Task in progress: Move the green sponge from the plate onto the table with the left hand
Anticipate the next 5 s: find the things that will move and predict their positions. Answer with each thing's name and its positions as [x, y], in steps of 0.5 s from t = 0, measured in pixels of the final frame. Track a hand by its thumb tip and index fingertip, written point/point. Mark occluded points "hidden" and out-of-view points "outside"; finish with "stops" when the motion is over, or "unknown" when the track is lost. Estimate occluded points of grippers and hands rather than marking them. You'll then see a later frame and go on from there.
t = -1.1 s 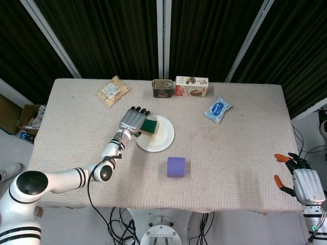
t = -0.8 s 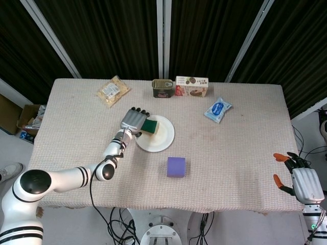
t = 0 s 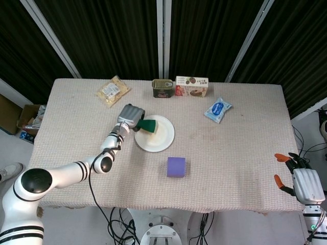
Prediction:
green sponge: [147, 126] [152, 132] [149, 134] [146, 134] [145, 136] [148, 132] [146, 132] [146, 129] [145, 127] [134, 123] [120, 122]
left robot hand: [138, 128]/[143, 118] [146, 134]/[150, 126] [144, 137]/[149, 129] [141, 136]/[146, 129] [141, 138]/[146, 131] [144, 135]/[149, 128] [145, 136]/[150, 127] [145, 134]/[150, 125] [144, 132]/[149, 123] [131, 130]/[134, 119] [114, 130]/[116, 110]

